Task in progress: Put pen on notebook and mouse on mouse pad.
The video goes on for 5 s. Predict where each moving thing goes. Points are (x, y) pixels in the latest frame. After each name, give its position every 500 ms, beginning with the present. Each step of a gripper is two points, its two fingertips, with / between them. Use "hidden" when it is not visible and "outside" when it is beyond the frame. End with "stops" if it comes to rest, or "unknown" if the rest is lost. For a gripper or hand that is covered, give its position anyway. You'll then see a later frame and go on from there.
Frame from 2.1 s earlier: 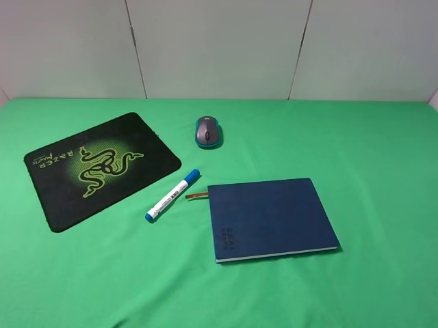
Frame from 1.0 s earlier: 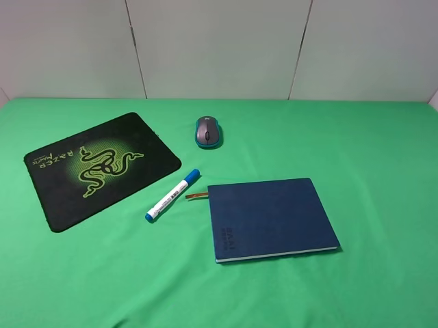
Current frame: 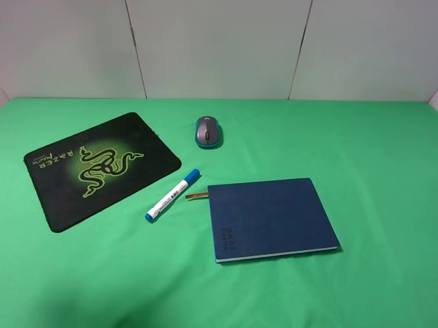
white marker pen with blue cap: (172, 195) (172, 195) (172, 195) (172, 195) (172, 195) (172, 195) (170, 193) (169, 185) (172, 161) (193, 153) (236, 172)
black robot gripper: outside (51, 192)/(104, 208) (81, 190)/(129, 209) (118, 189)/(161, 211) (143, 189)/(181, 213) (150, 193)/(177, 212) (165, 195)/(170, 205) (162, 189)/(168, 198) (163, 164)/(169, 174) (184, 154)/(190, 165) (229, 171)/(234, 183)

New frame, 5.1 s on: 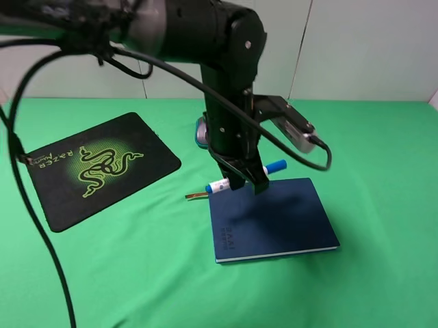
white marker pen with blue cap: (246, 176) (261, 203) (263, 213) (265, 218) stops
black robot gripper: (240, 175)/(245, 187) (256, 203)/(261, 214) (259, 212)/(263, 223) (256, 210)/(267, 235) (249, 184)/(273, 230) (230, 141)/(271, 185) (201, 117)/(254, 147) (186, 116)/(236, 130) (176, 121)/(224, 121) (180, 136)/(225, 136) (190, 138)/(220, 138)

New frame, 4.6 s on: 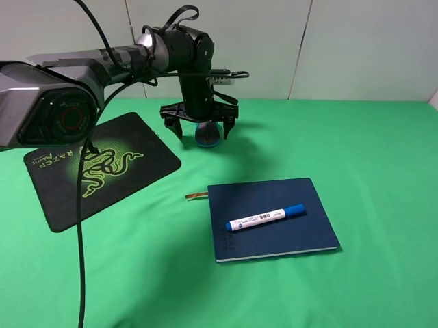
gray and teal computer mouse: (207, 132) (204, 131) (198, 103) (180, 89) (140, 111) (111, 145) (109, 158) (111, 160) (113, 163) stops
black robot gripper: (181, 139)/(225, 139) (191, 136)/(219, 136) (185, 109)/(214, 110) (167, 94)/(197, 97) (126, 114)/(157, 118) (96, 147)/(128, 153) (88, 157)/(125, 165) (80, 154)/(126, 162) (72, 151)/(127, 159) outside outside

